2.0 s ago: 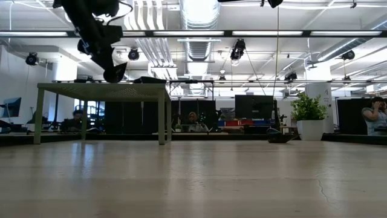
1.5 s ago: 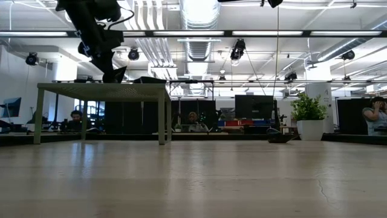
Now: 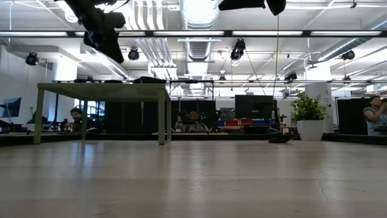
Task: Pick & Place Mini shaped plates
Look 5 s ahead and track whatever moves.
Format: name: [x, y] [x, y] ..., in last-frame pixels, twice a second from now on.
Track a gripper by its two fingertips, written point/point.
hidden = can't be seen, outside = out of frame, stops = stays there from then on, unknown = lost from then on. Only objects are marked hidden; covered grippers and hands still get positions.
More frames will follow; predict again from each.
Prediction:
small dark teardrop plate: [281, 139] [281, 139] [281, 139] [281, 139] [281, 139] [281, 139] [281, 139] [281, 139] [279, 139] [280, 138] [264, 128]
robot's left gripper: [119, 61]/[121, 61] [111, 74]/[111, 73] [108, 81]/[109, 80] [111, 80]/[112, 79] [122, 55]/[122, 54] [128, 49]/[127, 48] stops
robot's right gripper: outside/[219, 7] [211, 1]/[219, 10] [211, 2]/[219, 10] [212, 4]/[220, 12] [247, 78]/[256, 80] [275, 113]/[283, 112] [283, 126]/[288, 124] [286, 136]/[289, 133] [287, 141]/[288, 138] [287, 139]/[287, 139] [266, 126]/[266, 126]

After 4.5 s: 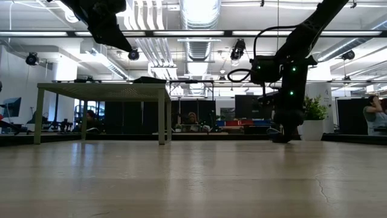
small dark teardrop plate: [280, 138] [264, 128] [207, 107] [153, 117] [127, 142] [124, 145] [122, 147] stops
robot's left gripper: [128, 50]/[128, 48] [129, 49]/[128, 48] [128, 47]/[128, 45] [117, 38]/[115, 36] [98, 41]/[94, 38] [95, 50]/[90, 47] [95, 50]/[91, 47] [95, 50]/[91, 47] [94, 50]/[91, 47] [95, 54]/[91, 51] [96, 54]/[92, 51]
robot's right gripper: [287, 139]/[287, 139] [266, 126]/[266, 126] [218, 95]/[218, 95] [164, 110]/[164, 110] [143, 143]/[143, 143] [138, 134]/[138, 134] [142, 139]/[141, 138] [143, 139]/[139, 136] [143, 98]/[139, 95] [157, 30]/[155, 30] [165, 13]/[162, 13]

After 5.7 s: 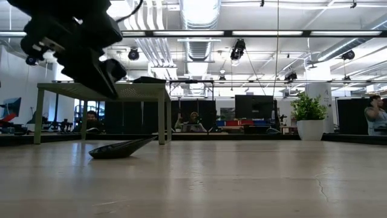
small dark teardrop plate: [120, 149] [120, 149] [120, 149] [121, 149] [120, 149] [120, 149] [120, 148] [122, 133] [123, 99] [122, 62] [118, 47]
robot's left gripper: [113, 94]/[110, 92] [116, 121]/[114, 121] [127, 132]/[125, 131] [123, 138]/[121, 137] [122, 138]/[121, 136] [120, 143]/[119, 142] [119, 148]/[118, 147] [119, 142]/[119, 142] [124, 86]/[124, 86] [125, 55]/[125, 55] [112, 43]/[112, 43]

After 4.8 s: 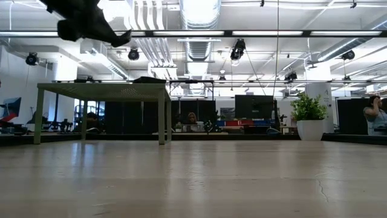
small dark teardrop plate: [121, 39] [114, 58] [114, 74] [115, 78] hidden hidden hidden hidden hidden hidden hidden
robot's left gripper: [119, 42]/[119, 42] [107, 56]/[107, 56] [109, 74]/[109, 74] [109, 76]/[109, 76] [110, 73]/[113, 73] [114, 41]/[114, 41] [110, 12]/[110, 12] outside outside outside outside

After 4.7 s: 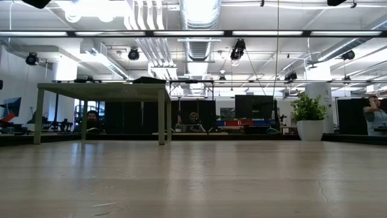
robot's left gripper: outside outside outside [84, 24]/[84, 24] [86, 41]/[86, 41] [88, 53]/[88, 53] stops
robot's right gripper: outside outside outside outside [332, 14]/[332, 14] [324, 27]/[324, 27] [320, 32]/[320, 32] stops

